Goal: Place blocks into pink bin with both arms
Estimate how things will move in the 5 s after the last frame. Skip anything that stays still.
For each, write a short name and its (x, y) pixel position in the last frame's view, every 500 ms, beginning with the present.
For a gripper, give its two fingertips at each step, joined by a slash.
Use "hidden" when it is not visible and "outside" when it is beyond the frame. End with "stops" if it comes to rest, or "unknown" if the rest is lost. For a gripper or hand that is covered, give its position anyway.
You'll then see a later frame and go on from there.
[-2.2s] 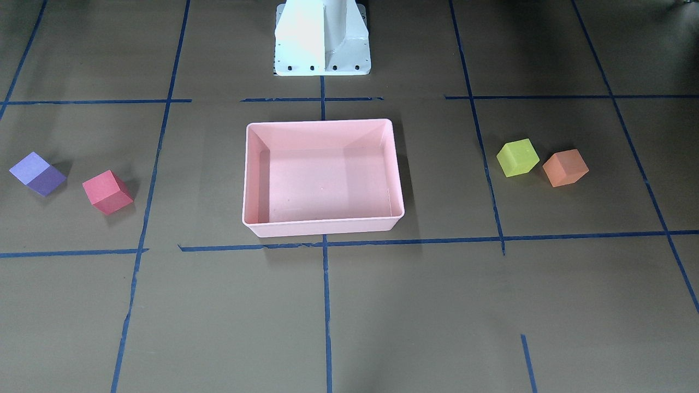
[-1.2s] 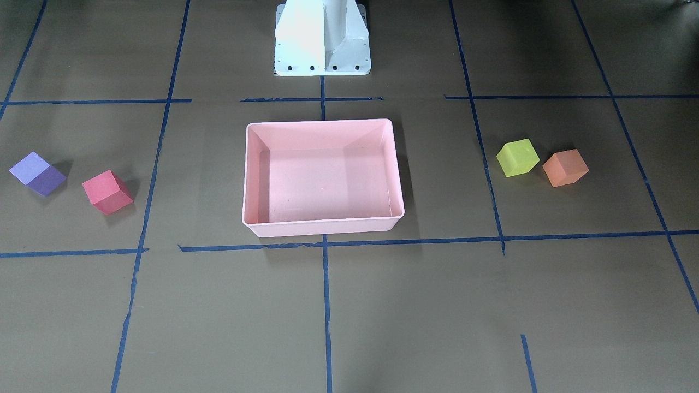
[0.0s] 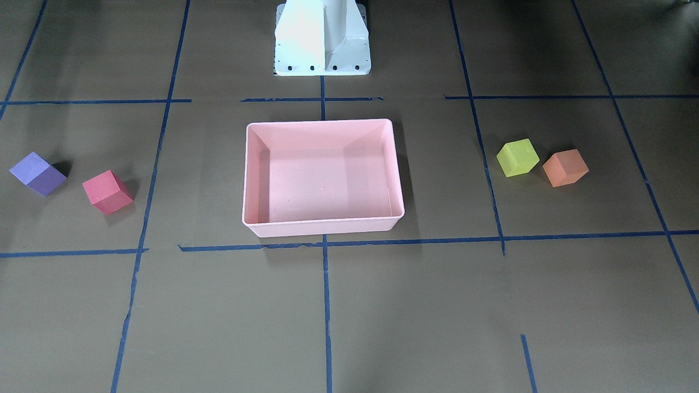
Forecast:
purple block: (38, 174) (38, 174) (38, 174) (47, 170) (56, 165) (65, 161) (129, 158) (201, 154) (273, 151) (297, 168) (308, 191)
robot's left gripper: outside/(690, 75) outside/(688, 75) outside/(688, 75) outside/(688, 75) outside/(688, 74) outside/(681, 82) (658, 110)/(624, 103) (599, 122)/(567, 118) (557, 131)/(525, 131) (532, 145)/(500, 147) (527, 156)/(497, 160)
robot's right gripper: outside (12, 154)/outside (41, 172)/(7, 160) (49, 177)/(17, 162) (50, 182)/(28, 170) (72, 171)/(51, 163) (139, 139)/(116, 135) (253, 143)/(230, 136) (298, 153)/(275, 145) (300, 146)/(266, 136) (281, 138)/(247, 128)

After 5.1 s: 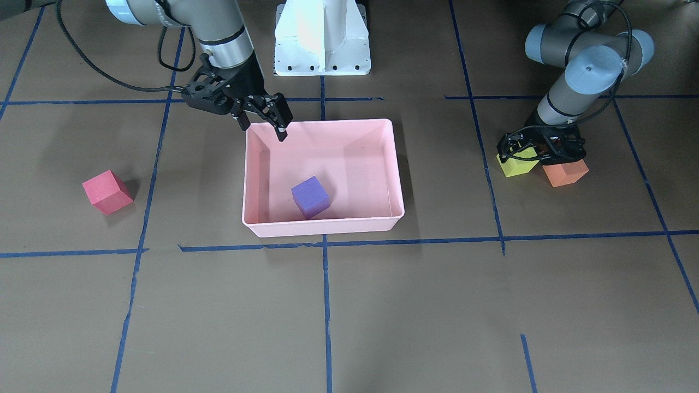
pinkish-red block: (107, 192) (107, 192) (107, 192) (107, 192) (107, 192) (107, 192) (107, 192) (107, 192) (111, 190) (141, 176) (171, 162)
yellow block: (518, 157) (495, 156) (458, 157) (412, 159) (366, 160) (359, 170) (356, 180) stops
robot's left gripper: (524, 159)/(497, 162) (493, 158)/(473, 159) (402, 148)/(380, 148) (368, 154)/(346, 156) (368, 160)/(346, 162) (373, 155)/(339, 158) (374, 154)/(338, 157) (374, 152)/(337, 154) (402, 138)/(364, 137) (486, 139)/(448, 134) (570, 142)/(530, 136)
robot's right gripper: (271, 138)/(237, 128) (211, 139)/(177, 128) (152, 138)/(113, 127) (122, 142)/(80, 131) (127, 159)/(85, 153) (127, 168)/(83, 175) (128, 179)/(86, 197) (126, 179)/(87, 199) (125, 179)/(87, 199) (125, 172)/(99, 187) (179, 152)/(152, 162)

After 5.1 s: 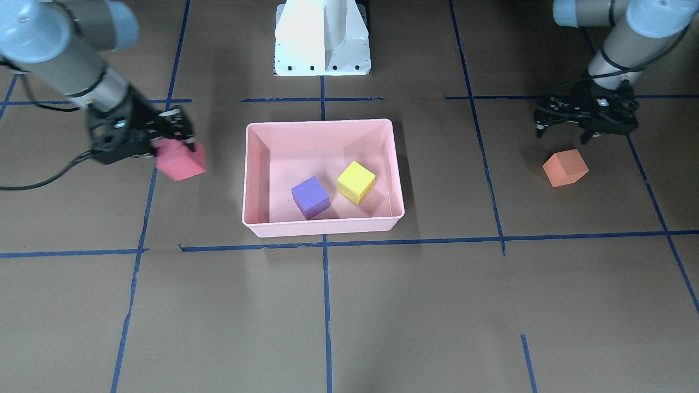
pinkish-red block: (179, 158) (233, 166) (288, 173) stops
orange block: (565, 167) (565, 167) (565, 167) (565, 167) (558, 167) (530, 166) (503, 165) (449, 162) (370, 157) (327, 156) (328, 162)
robot's left gripper: (586, 144)/(545, 138) (614, 153)/(575, 148) (609, 155)/(572, 157) (586, 158)/(554, 165) (567, 158)/(537, 164) (553, 167)/(534, 170) (505, 163)/(485, 161) (385, 134)/(363, 131) (348, 129)/(324, 126) (388, 126)/(350, 121) (475, 136)/(437, 130)
robot's right gripper: (209, 146)/(183, 155) (279, 134)/(253, 139) (299, 142)/(260, 145) (240, 132)/(199, 132) (168, 124)/(124, 124) (131, 123)/(85, 123) (62, 117)/(12, 119) outside outside outside outside

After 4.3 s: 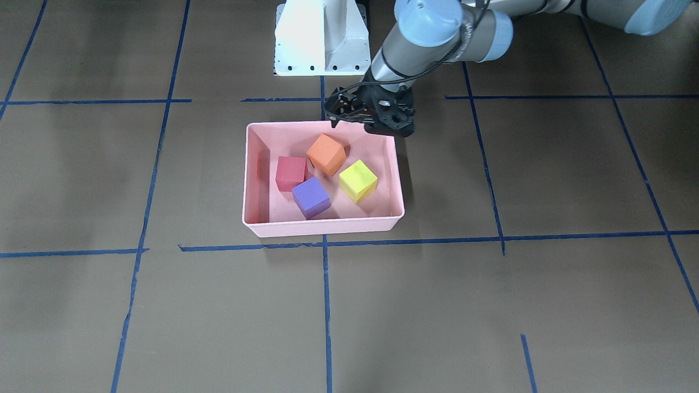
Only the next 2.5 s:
robot's left gripper: (368, 129)/(332, 124) (420, 130)/(382, 125) (551, 139)/(512, 129) (698, 133)/(648, 120) outside outside

